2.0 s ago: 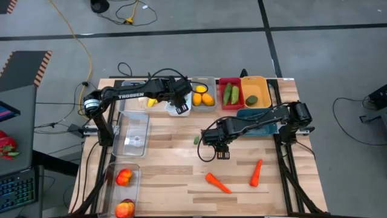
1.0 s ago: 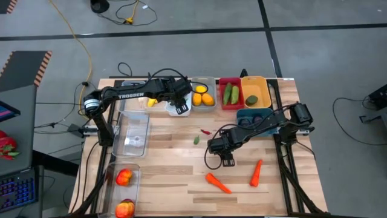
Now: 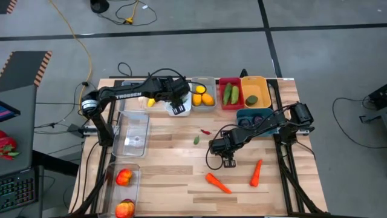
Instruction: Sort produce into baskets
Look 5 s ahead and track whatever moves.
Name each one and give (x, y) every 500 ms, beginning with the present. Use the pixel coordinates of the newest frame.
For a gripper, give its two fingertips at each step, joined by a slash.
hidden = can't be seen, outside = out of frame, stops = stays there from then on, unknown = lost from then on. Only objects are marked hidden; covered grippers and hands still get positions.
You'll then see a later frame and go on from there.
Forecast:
small orange pepper: hidden hidden (185, 128) (187, 116) (189, 104) (185, 99) stops
robot's left gripper: (177, 92)/(180, 99) (163, 90)/(166, 97) (153, 94)/(157, 102) (156, 104)/(160, 112) (163, 113)/(166, 121) (178, 122)/(180, 130) (191, 130)/(193, 137) (194, 136)/(198, 143) (195, 135)/(199, 141) (196, 137)/(197, 140) (194, 132)/(194, 135)
robot's right gripper: (224, 153)/(224, 150) (215, 151)/(215, 148) (187, 132)/(188, 129) (181, 108)/(182, 106) (183, 100)/(186, 93) (200, 98)/(201, 89) (219, 110)/(220, 101) (223, 134)/(221, 124) (221, 144)/(219, 135) (219, 148)/(218, 139) (225, 147)/(224, 139)

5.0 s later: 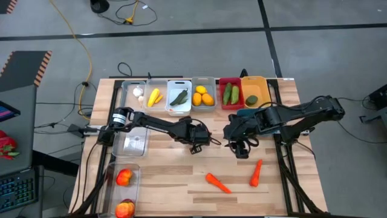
small orange pepper: (185, 99) hidden hidden hidden hidden (171, 110) (171, 110) (171, 110) hidden hidden (171, 110)
orange carrot: (218, 183) (218, 183) (218, 183) (218, 183) (218, 183) (218, 183) (218, 183) (218, 183) (212, 171) (193, 154) (180, 143)
robot's left gripper: (194, 132)/(194, 135) (188, 111)/(189, 114) (180, 97)/(182, 100) (178, 91)/(181, 99) (177, 91)/(181, 99) (178, 93)/(182, 101) (178, 94)/(182, 102) (178, 94)/(181, 102) (168, 102)/(169, 112) (168, 125)/(167, 136) (168, 134)/(168, 144)
robot's right gripper: (225, 147)/(224, 139) (231, 145)/(230, 137) (231, 146)/(230, 138) (229, 149)/(231, 139) (226, 170)/(228, 159) (225, 186)/(227, 175) (219, 190)/(221, 179) (219, 189)/(221, 180) (212, 175)/(213, 171) (188, 154)/(189, 150) (178, 145)/(178, 140)

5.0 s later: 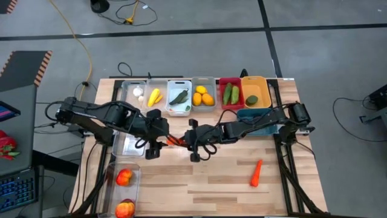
orange carrot: (180, 143) (180, 144) (180, 144) (180, 144) (174, 141) (161, 135) (148, 128) (139, 124) hidden hidden hidden
robot's left gripper: (168, 134)/(168, 144) (167, 135)/(168, 146) (172, 136)/(172, 150) (175, 136)/(176, 147) (175, 138)/(175, 145) (157, 135)/(158, 142) (149, 127)/(150, 134) (141, 117)/(143, 123) (131, 123)/(134, 129) (126, 128)/(129, 137) (125, 130)/(129, 140)
robot's right gripper: (178, 145)/(178, 140) (177, 145)/(177, 140) (177, 145)/(177, 140) (177, 145)/(177, 140) (177, 147)/(177, 139) (182, 148)/(182, 137) (187, 147)/(187, 136) (195, 151)/(195, 139) (202, 154)/(201, 143) (218, 157)/(218, 145) (236, 160)/(244, 151)

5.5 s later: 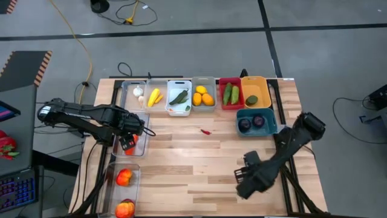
orange carrot: hidden hidden hidden (253, 172) (239, 171) (208, 159) (186, 144) (179, 136) (177, 133) (177, 132) (174, 131)
robot's left gripper: (125, 129)/(129, 138) (126, 128)/(129, 138) (125, 128)/(129, 138) (128, 127)/(132, 137) (146, 128)/(148, 138) (165, 126)/(165, 138) (168, 125)/(168, 137) (173, 127)/(172, 139) (175, 126)/(174, 137) (175, 128)/(175, 132) (175, 128)/(175, 131)
robot's right gripper: (248, 169)/(259, 166) (252, 177)/(263, 177) (249, 179)/(260, 178) (251, 180)/(257, 179) (238, 178)/(244, 177) (213, 169)/(217, 164) (186, 151)/(188, 144) (180, 140)/(182, 133) stops

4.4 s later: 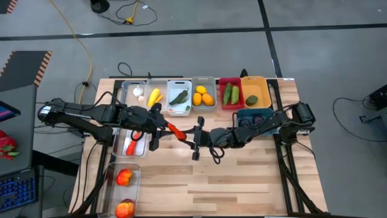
red chili pepper: hidden hidden hidden hidden hidden hidden hidden hidden hidden (177, 114) (179, 103)
orange carrot: (132, 144) (132, 144) (132, 144) (132, 144) (140, 143) stops
orange carrot: (177, 132) (177, 132) (165, 129) (131, 127) (129, 142) stops
robot's left gripper: (175, 127)/(175, 132) (175, 128)/(175, 131) (166, 126)/(166, 129) (132, 124)/(133, 126) (129, 128)/(131, 134) (129, 125)/(131, 133) (129, 125)/(131, 132) (130, 125)/(132, 133) (131, 118)/(134, 125) (143, 110)/(144, 118) (162, 125)/(162, 134)
robot's right gripper: (179, 138)/(180, 131) (179, 138)/(180, 131) (179, 140)/(181, 128) (183, 138)/(186, 127) (193, 132)/(197, 123) (203, 135)/(206, 126) (204, 135)/(207, 128) (205, 134)/(206, 132) (196, 133)/(197, 131) (178, 117)/(179, 115) (179, 102)/(180, 100)

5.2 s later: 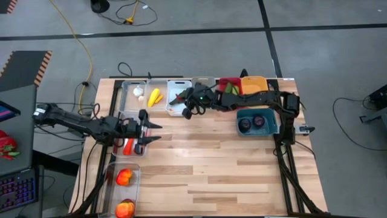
robot's left gripper: (162, 128)/(161, 136) (161, 131)/(160, 139) (157, 126)/(157, 134) (151, 123)/(152, 130) (149, 121)/(151, 128) stops
robot's right gripper: (180, 99)/(181, 97) (179, 100)/(182, 95) (179, 100)/(183, 93) (205, 89)/(208, 80) (231, 106)/(234, 98) (242, 114)/(244, 108) stops

